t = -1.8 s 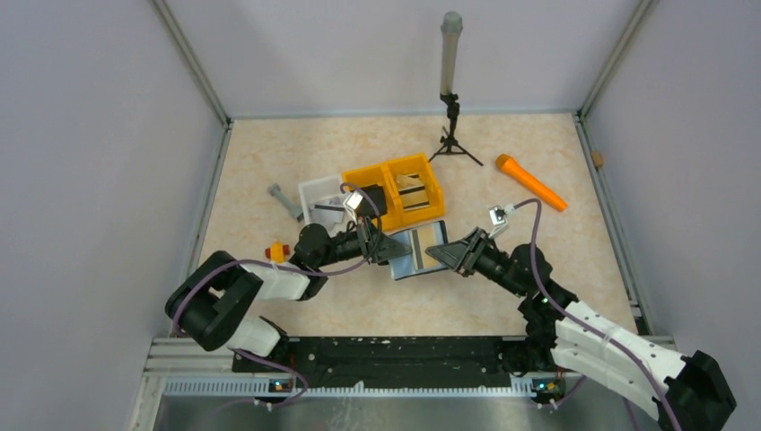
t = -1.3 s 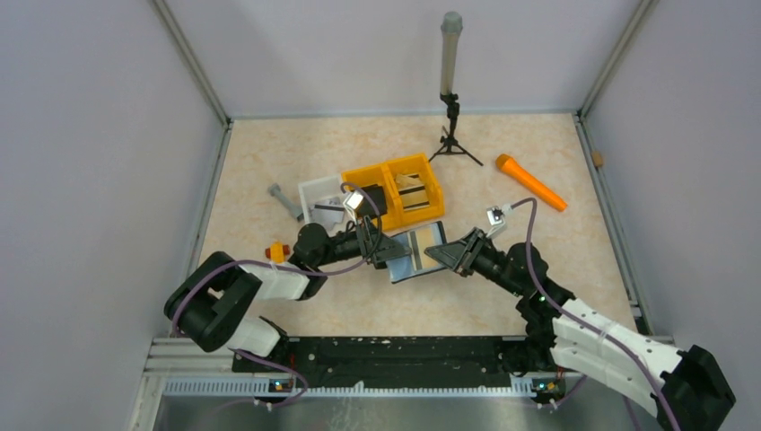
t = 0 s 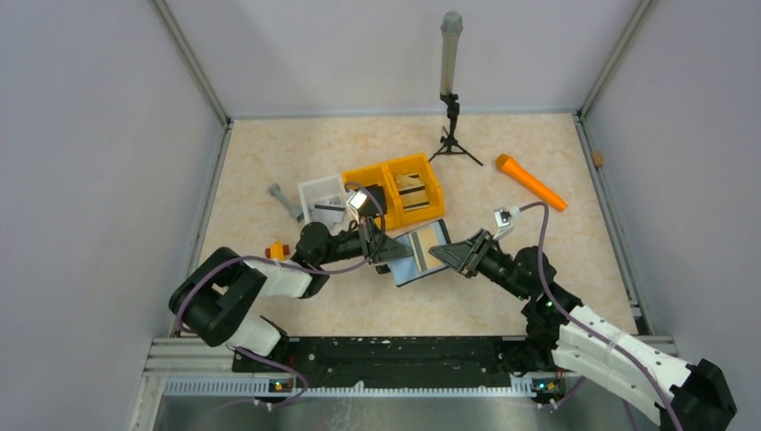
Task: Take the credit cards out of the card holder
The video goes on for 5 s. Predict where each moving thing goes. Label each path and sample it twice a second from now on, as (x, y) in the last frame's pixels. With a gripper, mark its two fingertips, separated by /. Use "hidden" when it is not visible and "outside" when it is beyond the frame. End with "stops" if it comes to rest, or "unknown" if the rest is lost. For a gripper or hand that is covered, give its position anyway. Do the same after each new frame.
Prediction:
black card holder with clear sleeves: (421, 252) (416, 252) (417, 252) (421, 252) (422, 254) (422, 255) (423, 255) (424, 254) (424, 254) (426, 254) (443, 248)
gold card with black stripe: (427, 249) (422, 249) (423, 249) (426, 250) (426, 250) (426, 253) (425, 254) (423, 254) (422, 254) (417, 256) (404, 251)
robot's left gripper: (413, 250)/(413, 250) (413, 252)/(413, 251) (416, 253)/(416, 253) (416, 254)/(416, 254) (416, 255)/(416, 255) (416, 256)/(416, 256) (415, 258)/(415, 258) (413, 258)/(413, 258) (413, 258)/(413, 258) (416, 256)/(416, 256) (396, 257)/(396, 257)
robot's right gripper: (431, 249)/(432, 250) (425, 248)/(427, 249) (424, 249)/(426, 250) (429, 248)/(431, 249) (433, 248)/(434, 249) (434, 248)/(435, 248) (436, 250)/(436, 250) (438, 247)/(439, 247) (438, 247)/(438, 248) (436, 249)/(437, 249) (459, 241)/(460, 242)

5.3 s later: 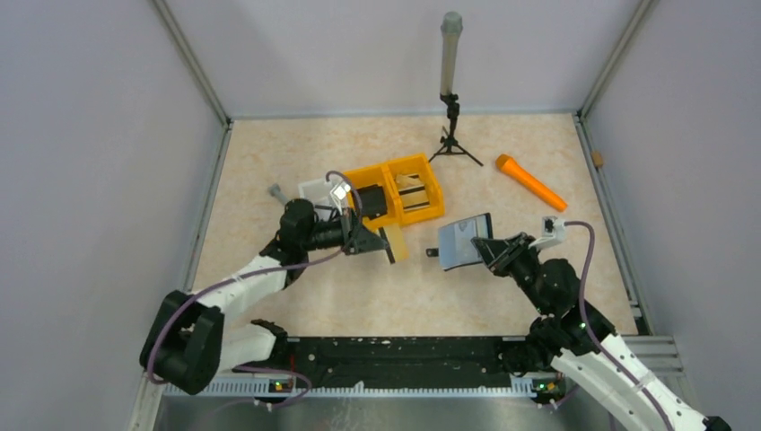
black card holder with clear sleeves: (465, 242) (481, 238) (497, 233) (514, 233) (521, 235) (485, 241) (453, 247) (438, 249) (431, 250) (425, 251) (419, 251)
gold card with black stripe: (394, 244) hidden hidden hidden hidden hidden (417, 194) stops
robot's left gripper: (389, 243)/(389, 243) (401, 180)/(401, 180) (400, 166)/(400, 166) (408, 173)/(408, 173) (407, 170)/(417, 189) (400, 175)/(424, 191) (394, 235)/(413, 241) (390, 237)/(403, 243) (404, 244)/(409, 248) (408, 249)/(408, 249) (407, 249)/(407, 249)
robot's right gripper: (474, 238)/(476, 239) (490, 230)/(493, 231) (506, 232)/(509, 232) (523, 232)/(525, 233) (529, 233)/(532, 234) (502, 235)/(504, 235) (461, 245)/(462, 246) (446, 245)/(447, 246) (444, 244)/(444, 245) (442, 246)/(443, 247) (439, 249)/(442, 250)

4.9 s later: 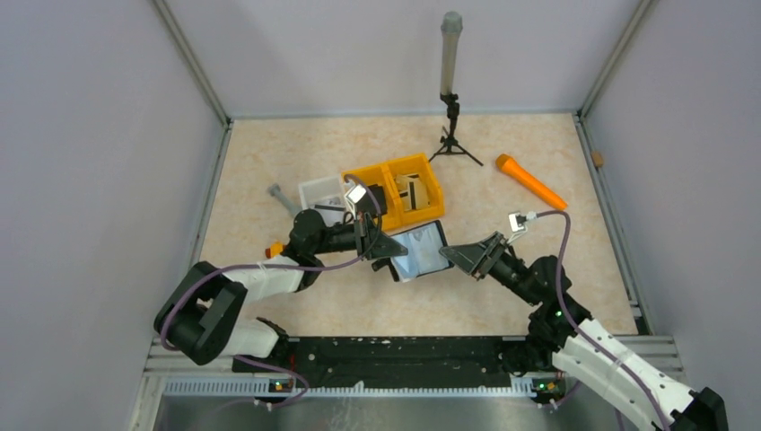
black card holder with clear sleeves: (420, 251) (415, 253) (415, 269) (414, 288) (416, 289) (414, 289) (413, 289) (412, 290) stops
robot's left gripper: (407, 249)/(407, 249) (407, 249)/(407, 249) (408, 263)/(408, 263) (408, 284)/(408, 284) (406, 287)/(406, 287) (407, 287)/(407, 287) (407, 287)/(407, 287) (407, 287)/(407, 287) (407, 287)/(407, 287) (407, 287)/(407, 287) (393, 281)/(405, 284)
robot's right gripper: (440, 248)/(443, 249) (434, 252)/(436, 252) (431, 258)/(434, 258) (429, 279)/(435, 280) (429, 279)/(435, 280) (428, 278)/(431, 279) stops

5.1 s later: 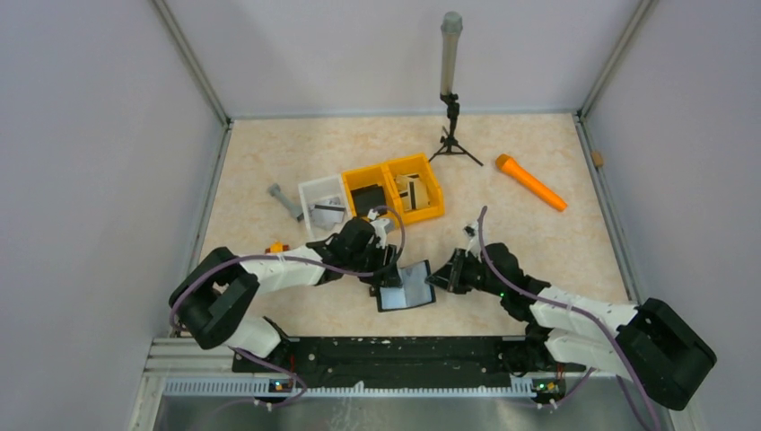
robot's left gripper: (388, 280)/(400, 283) (360, 274)/(383, 280) (385, 272)/(406, 278) (402, 283)/(423, 288) (413, 286)/(433, 291) (420, 290)/(433, 293) (412, 298)/(427, 301) (413, 300)/(420, 302) (412, 300)/(418, 301) (411, 299)/(416, 300) (395, 291)/(414, 296)

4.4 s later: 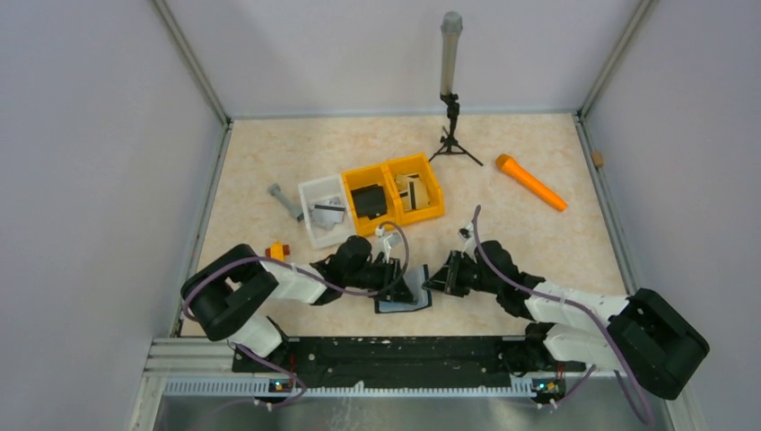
black card holder with clear sleeves: (402, 289) (410, 284) (418, 279) (415, 284) (413, 284) (413, 277) (412, 273) (411, 271) (409, 270) (401, 274) (400, 272)
robot's left gripper: (412, 300)/(417, 300) (397, 289)/(414, 294) (388, 288)/(409, 293) (379, 289)/(403, 291) (364, 281)/(384, 281) (370, 274)/(386, 274) (388, 271)/(395, 269) (394, 263)/(394, 262) (392, 263)/(392, 263) (381, 265)/(381, 265) (383, 262)/(383, 262)
robot's right gripper: (423, 285)/(424, 285) (429, 263)/(430, 263) (435, 271)/(436, 271) (435, 283)/(435, 283) (434, 278)/(434, 278) (432, 270)/(432, 271) (433, 267)/(433, 267) (434, 264)/(434, 264) (435, 265)/(435, 265) (441, 256)/(448, 256) (412, 272)/(416, 271)

